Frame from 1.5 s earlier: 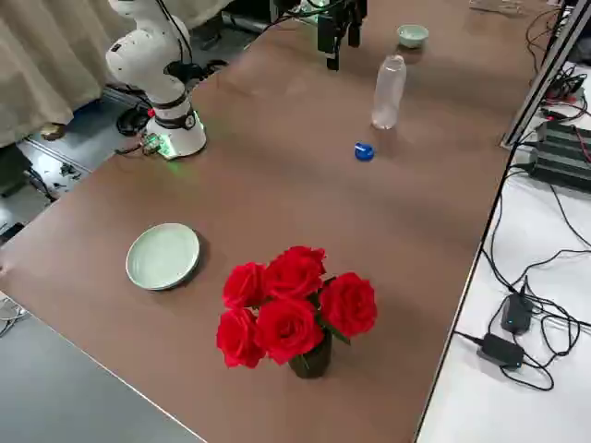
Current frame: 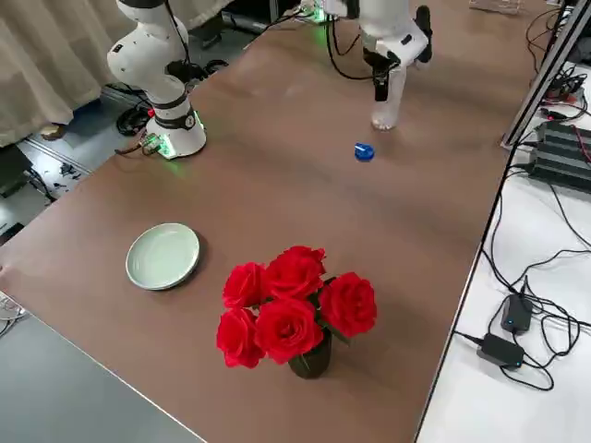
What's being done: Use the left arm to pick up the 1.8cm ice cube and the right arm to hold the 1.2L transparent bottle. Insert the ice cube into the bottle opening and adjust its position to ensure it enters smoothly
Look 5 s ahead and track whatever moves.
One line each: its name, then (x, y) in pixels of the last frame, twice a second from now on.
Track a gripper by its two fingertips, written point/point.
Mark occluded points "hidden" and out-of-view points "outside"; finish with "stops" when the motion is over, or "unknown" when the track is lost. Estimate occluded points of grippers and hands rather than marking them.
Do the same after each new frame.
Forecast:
left gripper: (380, 101)/(390, 74) (385, 106)/(391, 79) (390, 112)/(392, 85) (396, 115)/(386, 93) (402, 118)/(380, 101) (407, 120)/(375, 108) (405, 118)/(374, 107) (403, 115)/(372, 105) (401, 113)/(372, 103) stops
right gripper: outside outside (413, 18)/(421, 8) (411, 23)/(419, 15) (409, 29)/(417, 21) (408, 34)/(415, 27) stops

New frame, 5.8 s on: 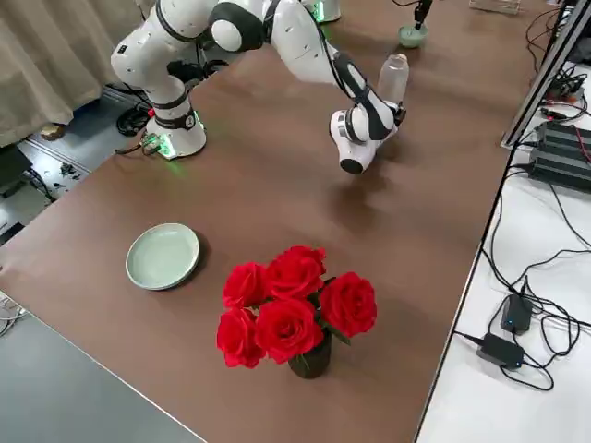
small ice cube: (417, 27) hidden hidden hidden hidden (412, 19) (410, 31) (408, 42) (404, 48) (401, 51) (398, 54)
right gripper: (416, 29)/(419, 25) outside outside outside outside (411, 22)/(413, 18) (410, 34)/(411, 29) (408, 45)/(408, 40) (404, 50)/(404, 45) (401, 53)/(402, 48) (398, 56)/(399, 51)

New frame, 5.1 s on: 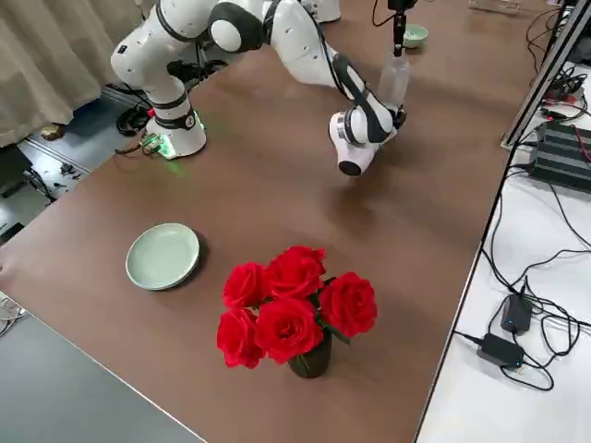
small ice cube: (398, 54) (399, 55) hidden hidden hidden hidden hidden hidden (386, 122) stops
left gripper: (402, 113)/(378, 105) (402, 113)/(378, 105) (403, 114)/(375, 105) (404, 117)/(373, 107) (404, 126)/(373, 115) (404, 134)/(372, 123) (403, 139)/(381, 120) (398, 140)/(390, 112) (383, 123)/(386, 96) (362, 106)/(374, 81) (338, 89)/(358, 66)

